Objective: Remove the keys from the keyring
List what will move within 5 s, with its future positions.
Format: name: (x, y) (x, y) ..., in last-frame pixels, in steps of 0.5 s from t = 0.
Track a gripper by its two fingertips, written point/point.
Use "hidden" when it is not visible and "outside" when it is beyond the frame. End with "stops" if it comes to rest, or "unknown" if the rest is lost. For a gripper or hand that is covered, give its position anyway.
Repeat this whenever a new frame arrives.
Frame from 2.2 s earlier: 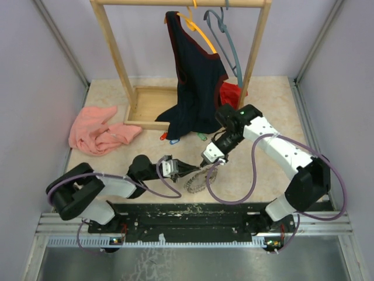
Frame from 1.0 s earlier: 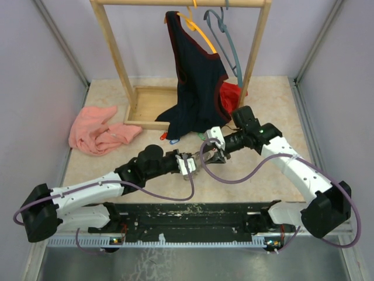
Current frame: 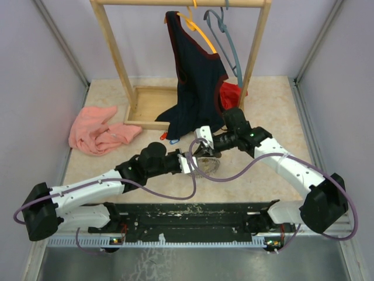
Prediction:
large metal keyring with small rings: (205, 166) (200, 167) (194, 158) (203, 148) (200, 150) (197, 152) (198, 150) (201, 149) (199, 152) stops
key with yellow tag: hidden hidden (200, 160) (211, 147) (208, 147) (205, 148) (207, 146) (207, 149) (202, 153) (198, 155) (198, 155)
robot's left gripper: (193, 157)/(193, 157) (190, 149)/(193, 155) (169, 142)/(178, 153) (177, 141)/(179, 145) (184, 139)/(186, 143) (191, 136)/(192, 141) (191, 134)/(192, 138) (193, 134)/(193, 135) (193, 135)/(193, 135) (189, 132)/(189, 132) (190, 127)/(190, 127)
robot's right gripper: (194, 156)/(193, 155) (193, 153)/(193, 153) (192, 144)/(192, 143) (196, 131)/(196, 131) (198, 131)/(198, 130) (198, 131)/(198, 131) (197, 131)/(197, 131) (197, 132)/(197, 131) (197, 134)/(197, 132) (202, 135)/(201, 125) (200, 138)/(199, 125)

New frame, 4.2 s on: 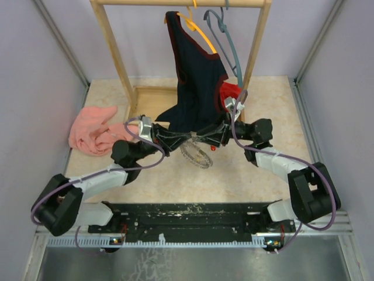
large metal keyring with small rings: (196, 154) (198, 154) (200, 153) (200, 151) (198, 146) (197, 142) (194, 142) (194, 143) (194, 144) (195, 146) (195, 151)
key with black tag: (195, 136) (195, 134) (195, 133) (195, 131) (194, 129) (194, 126) (192, 128) (192, 130) (194, 132) (195, 134) (192, 141)
key with yellow tag: (199, 156) (198, 155) (197, 154) (198, 151) (200, 145) (201, 140) hidden hidden hidden hidden (200, 147)
robot's left gripper: (191, 135)/(191, 135) (189, 129)/(189, 129) (194, 130)/(194, 130) (198, 129)/(198, 129) (192, 122)/(192, 122) (191, 119)/(191, 119) (192, 116)/(192, 116) (193, 118)/(193, 118) (193, 117)/(193, 117) (178, 124)/(186, 123) (176, 136)/(180, 140)
robot's right gripper: (197, 138)/(197, 132) (201, 131)/(200, 119) (196, 140)/(196, 126) (194, 138)/(194, 128) (203, 129)/(205, 116) (198, 132)/(200, 119) (191, 131)/(195, 118) (191, 123)/(194, 117) (194, 118)/(195, 117) (196, 124)/(196, 124) (191, 135)/(191, 135)

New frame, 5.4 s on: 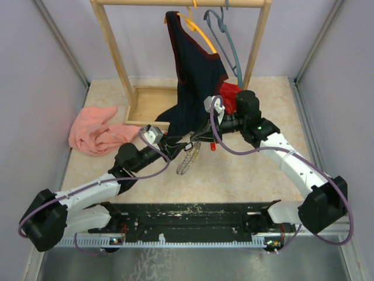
large metal keyring with small rings: (189, 157) (190, 159) (201, 156) (198, 157) (196, 157) (197, 158) (198, 161) (196, 161) stops
key with black tag: (189, 146) (191, 148) (193, 150) (194, 152) (195, 152) (196, 150) stops
robot's left gripper: (183, 138)/(187, 143) (188, 141)/(190, 148) (179, 140)/(181, 143) (187, 146)/(189, 150) (191, 149)/(193, 156) (188, 146)/(191, 154) (186, 147)/(188, 153) (190, 151)/(192, 156) (191, 148)/(193, 151) stops

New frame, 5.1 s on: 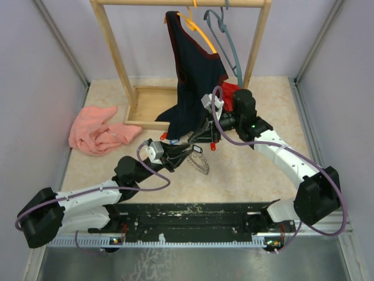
large metal keyring with small rings: (196, 159) (192, 157) (192, 157) (192, 156) (188, 159) (187, 160) (187, 160) (187, 160) (188, 160) (201, 163) (203, 162)
key with black tag: (197, 149) (197, 146) (195, 148) (193, 148) (194, 147) (194, 148) (192, 150) (192, 151) (189, 150) (202, 152) (200, 156)
robot's left gripper: (190, 146)/(193, 150) (192, 145)/(195, 149) (191, 143)/(193, 145) (191, 145)/(191, 145) (188, 147)/(188, 147) (186, 149)/(186, 149) (186, 149)/(186, 149) (186, 148)/(186, 148) (184, 146)/(184, 146) (187, 148)/(189, 151) (185, 146)/(189, 152)
robot's right gripper: (188, 141)/(188, 141) (187, 140)/(187, 140) (187, 140)/(187, 139) (187, 139)/(187, 138) (191, 140)/(190, 140) (192, 143)/(192, 143) (193, 144)/(193, 144) (193, 146)/(192, 145) (192, 147)/(191, 146) (194, 146)/(194, 146) (195, 146)/(195, 146)

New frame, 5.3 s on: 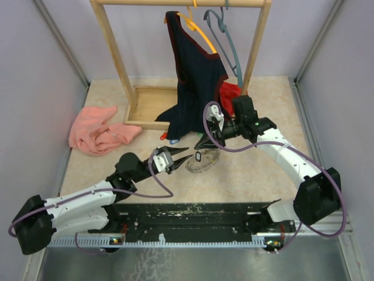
large metal keyring with small rings: (202, 160) (194, 162) (200, 162) (201, 161) (192, 165) (198, 165) (200, 163) (201, 166) (199, 164) (193, 159) (193, 160)
key with yellow tag: hidden hidden hidden hidden hidden (197, 159) (196, 159) (196, 159) (195, 157) (192, 154) (193, 152)
robot's left gripper: (189, 148)/(192, 154) (189, 147)/(191, 152) (191, 148)/(193, 153) (191, 148)/(193, 153) (193, 150)/(194, 155) (197, 152)/(198, 158) (198, 153)/(198, 154) (198, 153)/(198, 154) (198, 154)/(198, 154) (192, 149)/(192, 149) (192, 148)/(192, 148)

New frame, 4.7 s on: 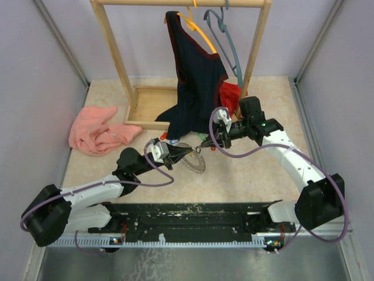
large metal keyring with small rings: (191, 158) (195, 161) (195, 161) (197, 163) (202, 165) (198, 165) (201, 162) (198, 163) (198, 163) (200, 165) (202, 166)
key with black tag: (198, 150) (198, 153) (198, 156) (199, 154) (203, 157) (201, 158) (199, 157) (199, 158) (200, 158) stops
key with yellow tag: (191, 153) (194, 152) (201, 157) (196, 154) hidden hidden hidden hidden (204, 163) hidden hidden
robot's left gripper: (192, 149)/(192, 149) (193, 148)/(193, 148) (193, 148)/(193, 148) (192, 150)/(192, 150) (190, 146)/(193, 153) (192, 149)/(194, 158) (192, 150)/(195, 158) (193, 150)/(195, 159) (193, 151)/(195, 160) (194, 151)/(195, 158) (196, 149)/(198, 156)

